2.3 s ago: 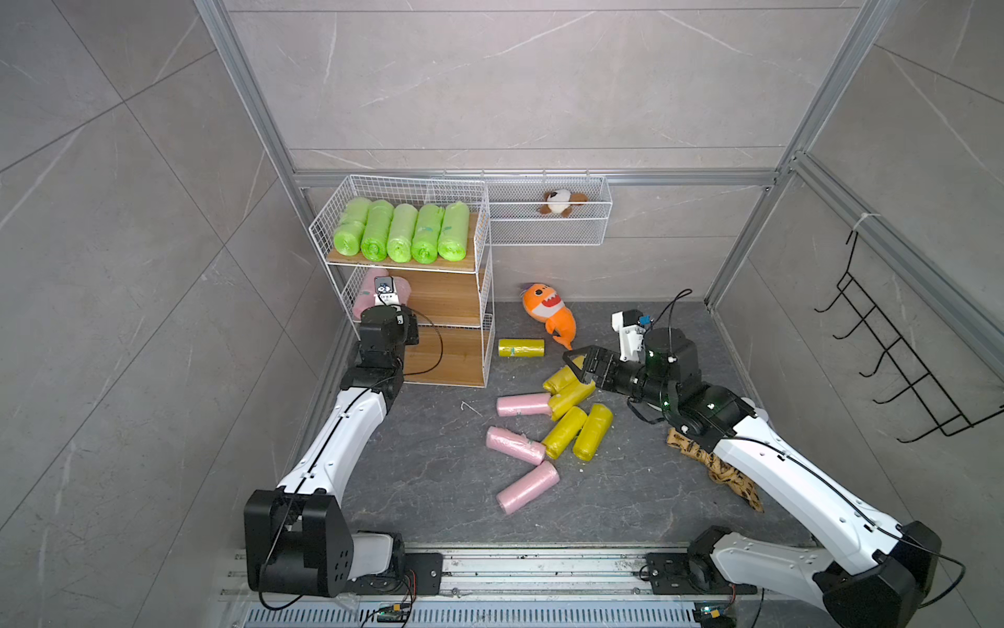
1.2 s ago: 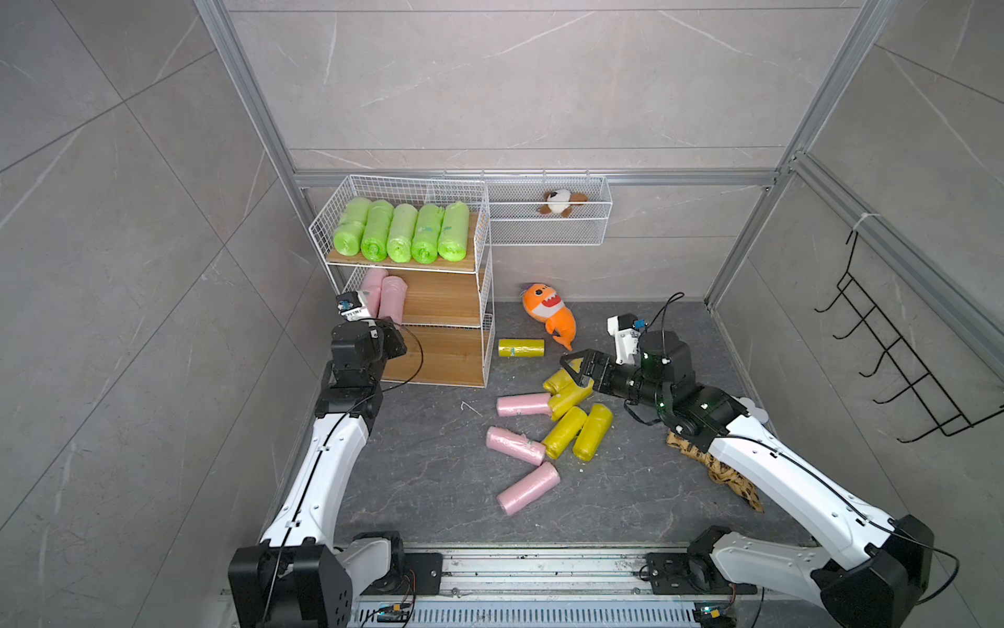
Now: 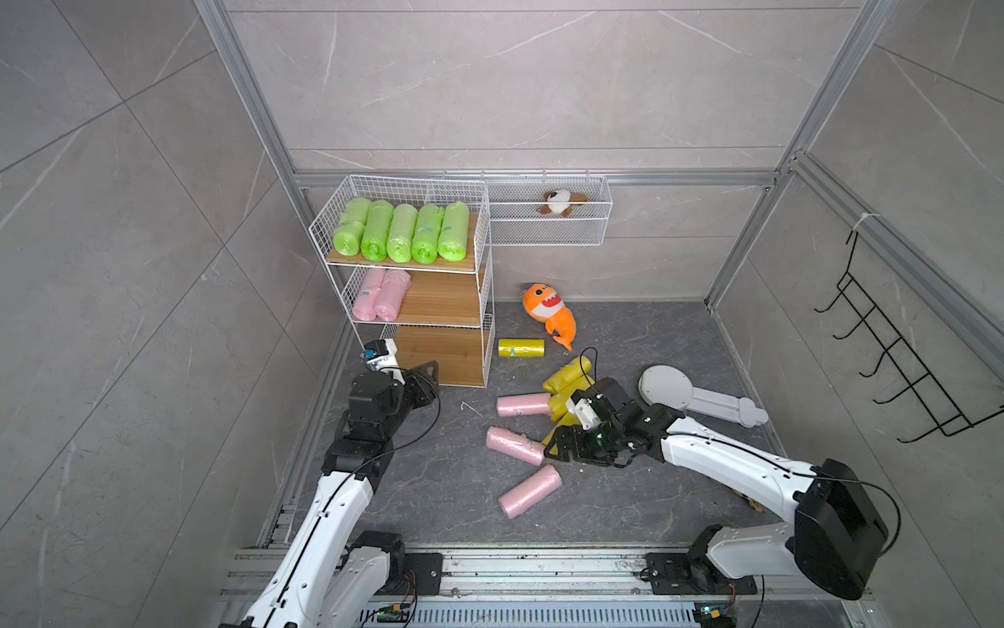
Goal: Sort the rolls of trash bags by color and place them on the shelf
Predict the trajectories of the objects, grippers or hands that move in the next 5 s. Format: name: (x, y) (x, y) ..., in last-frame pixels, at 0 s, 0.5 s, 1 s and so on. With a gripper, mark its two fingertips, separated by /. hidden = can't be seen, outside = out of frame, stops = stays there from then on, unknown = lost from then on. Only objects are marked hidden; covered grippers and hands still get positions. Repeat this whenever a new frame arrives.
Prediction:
pink trash bag roll: (530, 491) (529, 495) (533, 496) (547, 474) (554, 420) (546, 371) (538, 366) (524, 363) (478, 356) (431, 349) (419, 332)
robot's left gripper: (416, 371)/(437, 364) (452, 389)/(473, 385) (451, 387)/(472, 383) (459, 388)/(480, 384) (493, 394)/(509, 394) (507, 384)/(520, 385) (516, 370)/(523, 375) (519, 369)/(522, 371) (476, 376)/(485, 376) (419, 359)/(434, 357) (405, 344)/(422, 340)
robot's right gripper: (545, 454)/(574, 458) (534, 491)/(562, 501) (534, 483)/(551, 494) (556, 467)/(566, 474) (572, 404)/(580, 409) (560, 365)/(565, 370) (548, 360)/(551, 363) (550, 356)/(554, 361) (564, 352)/(579, 359) (566, 360)/(587, 363) (563, 373)/(589, 371)

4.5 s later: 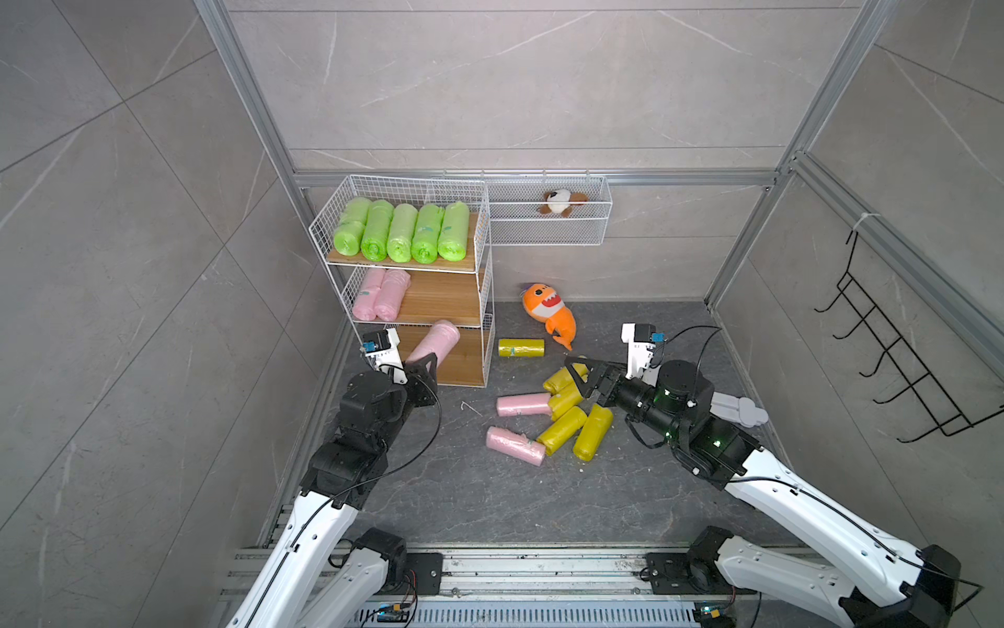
pink trash bag roll: (431, 349) (419, 332) (416, 317) (410, 303) (405, 297) stops
robot's left gripper: (419, 359)/(434, 357) (405, 344)/(422, 340) (409, 327)/(425, 323) (400, 314)/(416, 310) (398, 308)/(413, 305) (400, 308)/(416, 305) (393, 311)/(422, 305) (382, 311)/(407, 304) (394, 316)/(400, 314) (392, 308)/(400, 305) (385, 330)/(409, 320)
robot's right gripper: (566, 360)/(587, 363) (563, 373)/(588, 371) (565, 376)/(591, 374) (564, 380)/(590, 377) (560, 380)/(587, 378) (558, 380)/(584, 379) (558, 380)/(584, 380) (558, 380)/(583, 381) (556, 381)/(582, 382) (556, 382)/(581, 383) (532, 425)/(559, 418)

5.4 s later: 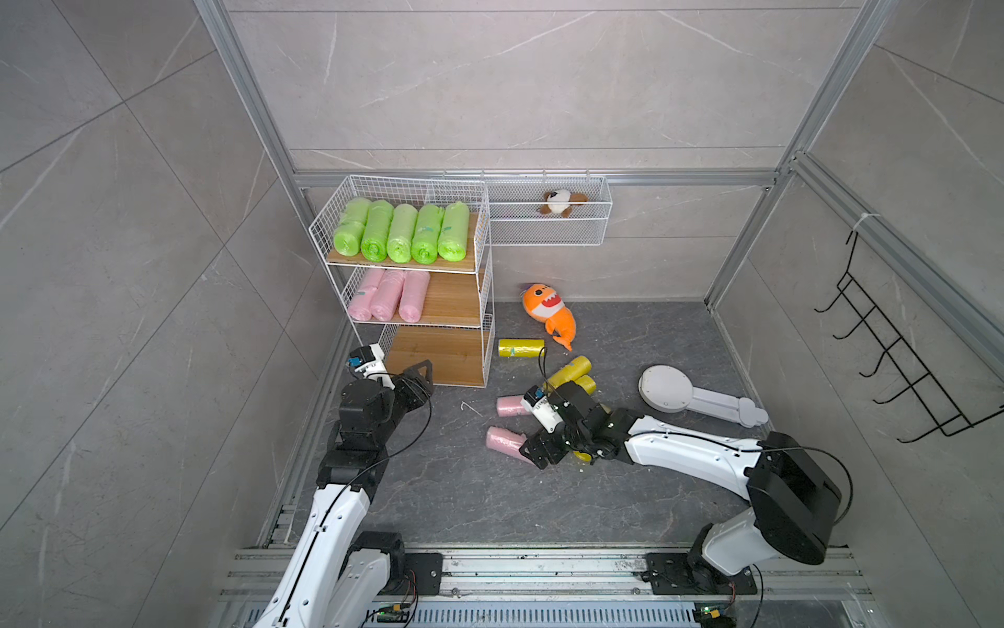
pink trash bag roll: (515, 446) (511, 449) (512, 444) (518, 432) (521, 421) (523, 421) (524, 423) (522, 424) (520, 425) (514, 422) (490, 403)
robot's left gripper: (409, 373)/(429, 363) (410, 375)/(431, 365) (410, 374)/(432, 365) (432, 380)/(451, 372) (469, 394)/(486, 390) (497, 407)/(515, 407) (502, 411)/(522, 414) (499, 411)/(521, 417) (505, 417)/(516, 422) (506, 413)/(513, 417) (472, 393)/(479, 393)
robot's right gripper: (521, 451)/(544, 430) (514, 460)/(529, 434) (517, 468)/(526, 447) (529, 458)/(537, 442) (530, 438)/(539, 422) (527, 442)/(535, 425) (530, 443)/(538, 426) (528, 446)/(536, 429) (526, 445)/(533, 428) (523, 443)/(535, 416) (529, 443)/(554, 404)

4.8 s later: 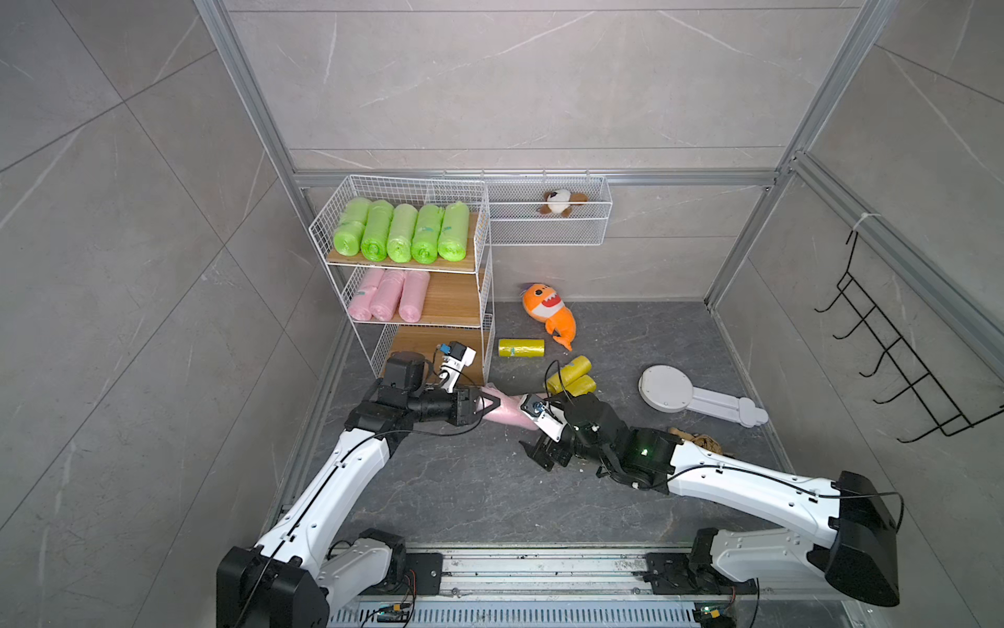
pink trash bag roll: (504, 410) (469, 394) (425, 363) (413, 331) (439, 314) (441, 306) (439, 301) (444, 298) stops
robot's left gripper: (491, 401)/(498, 403) (452, 391)/(460, 390) (409, 369)/(417, 366) (399, 340)/(406, 335) (426, 322)/(434, 318) (433, 312)/(443, 308) (431, 304)/(442, 301) (430, 310)/(454, 303) (424, 317)/(454, 310) (429, 315)/(455, 308) (436, 313)/(456, 308)
robot's right gripper: (521, 442)/(545, 401) (538, 433)/(566, 397) (537, 426)/(568, 395) (537, 425)/(569, 394) (539, 425)/(570, 395) stops

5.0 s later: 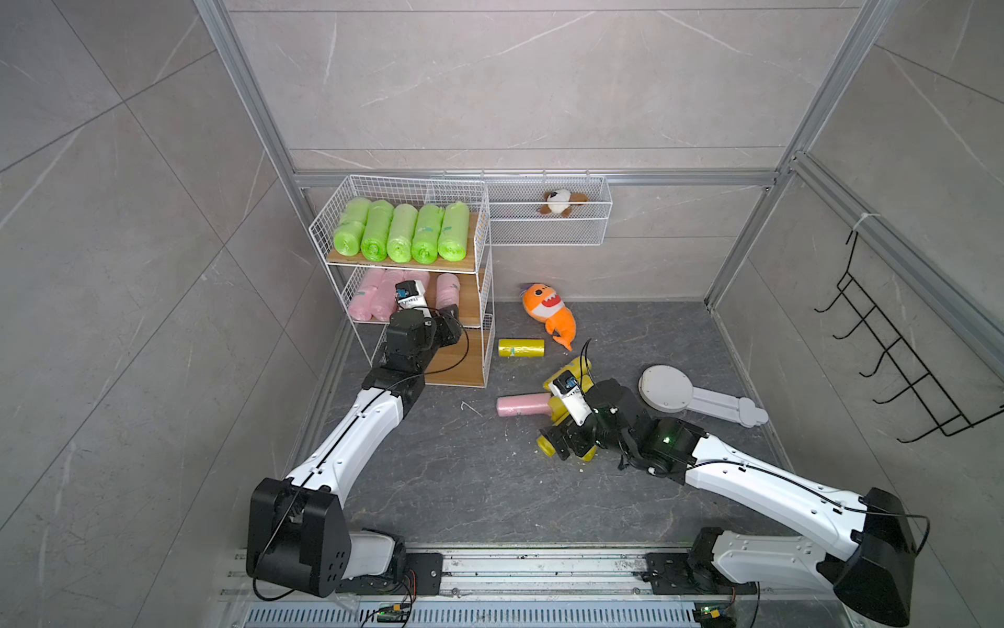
robot's left gripper: (437, 313)/(455, 307) (429, 309)/(442, 304) (420, 307)/(441, 298) (409, 336)/(433, 326) (455, 407)/(476, 400) (481, 404)/(502, 400) (501, 395)/(519, 394) (509, 422)/(527, 426) (511, 423)/(530, 434) (515, 424)/(528, 432) (491, 415)/(506, 421)
robot's right gripper: (542, 430)/(573, 402) (543, 433)/(573, 404) (543, 433)/(574, 405) (539, 431)/(570, 406) (528, 414)/(557, 407) (526, 402)/(550, 398) (535, 411)/(557, 409) (541, 408)/(563, 405) (545, 411)/(566, 409) (549, 413)/(571, 411) (559, 400)/(581, 398)

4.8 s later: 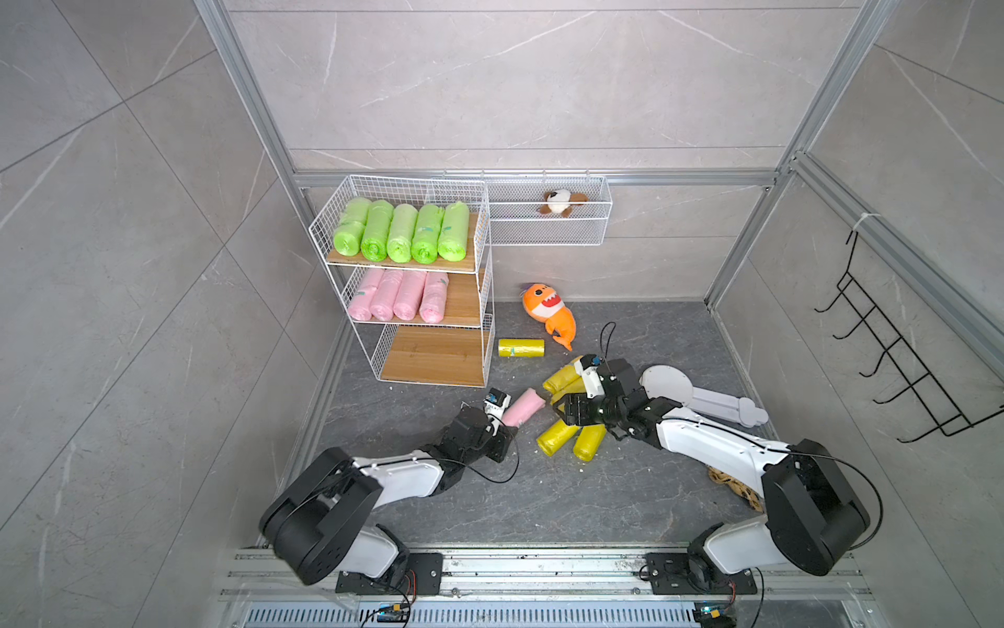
pink trash bag roll: (519, 411) (494, 388) (468, 367) (453, 346) (441, 326) (450, 312) (446, 311) (443, 310) (450, 305) (456, 297) (457, 297)
robot's left gripper: (503, 424)/(516, 430) (478, 406)/(493, 410) (448, 391)/(465, 393) (436, 367)/(454, 366) (426, 349)/(443, 346) (441, 332)/(458, 330) (415, 335)/(432, 332) (430, 337)/(446, 334) (443, 330)/(458, 327) (448, 316)/(464, 312) (438, 318)/(463, 310)
robot's right gripper: (554, 407)/(575, 405) (561, 393)/(582, 390) (558, 386)/(580, 383) (567, 386)/(588, 381) (565, 392)/(587, 383) (543, 392)/(563, 373) (543, 388)/(565, 369) (543, 387)/(566, 369) (543, 388)/(566, 371) (544, 391)/(567, 373) (545, 396)/(568, 379)

